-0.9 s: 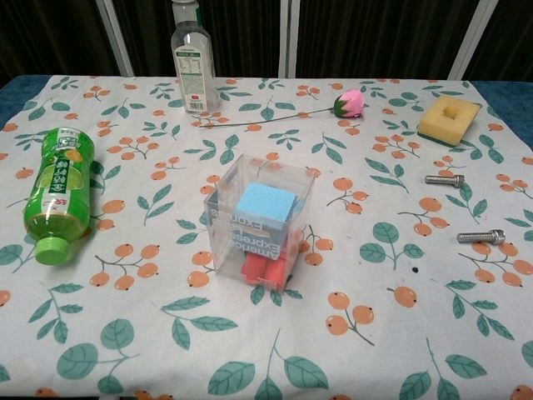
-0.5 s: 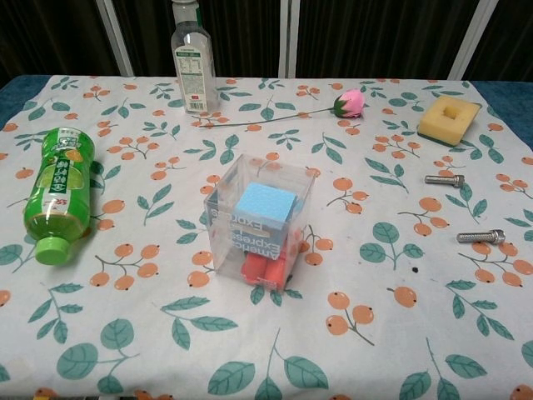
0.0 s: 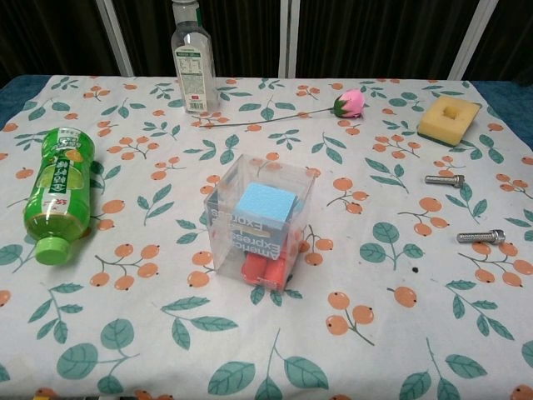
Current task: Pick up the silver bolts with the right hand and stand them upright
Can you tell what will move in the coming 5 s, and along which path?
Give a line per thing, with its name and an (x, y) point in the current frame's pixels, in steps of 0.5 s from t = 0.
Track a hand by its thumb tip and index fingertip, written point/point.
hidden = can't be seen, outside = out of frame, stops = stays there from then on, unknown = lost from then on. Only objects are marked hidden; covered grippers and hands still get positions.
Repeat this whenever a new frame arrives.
silver bolt: (445, 180) (445, 180) (445, 180) (445, 176) (433, 170) (394, 157) (365, 157) (358, 162) stops
right robot hand: outside (462, 170)/(441, 145) (444, 183)/(429, 166) (436, 185)/(424, 175) (432, 171)/(420, 164) (402, 150)/(391, 144) (374, 147)/(364, 142) (364, 152)/(353, 147) (362, 148)/(346, 137) (448, 153)/(418, 108) (487, 219)/(456, 188)

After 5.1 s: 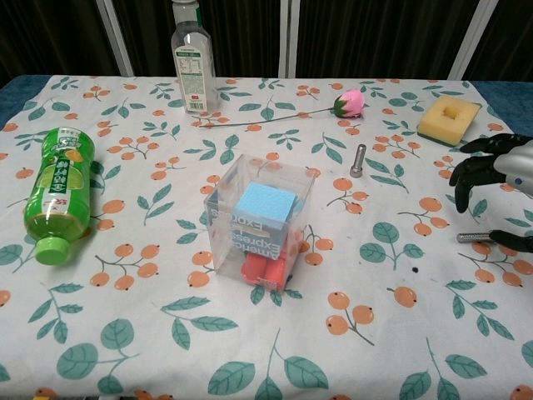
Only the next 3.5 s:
silver bolt: (481, 237) (481, 236) (481, 235) (480, 228) (453, 219) (430, 214) (424, 214) (424, 213)
right robot hand: (491, 235)/(461, 210) (478, 242)/(455, 225) (473, 246)/(455, 231) (473, 241)/(460, 234) (462, 217)/(449, 209) (444, 206)/(432, 198) (436, 207)/(421, 197) (436, 208)/(415, 194)

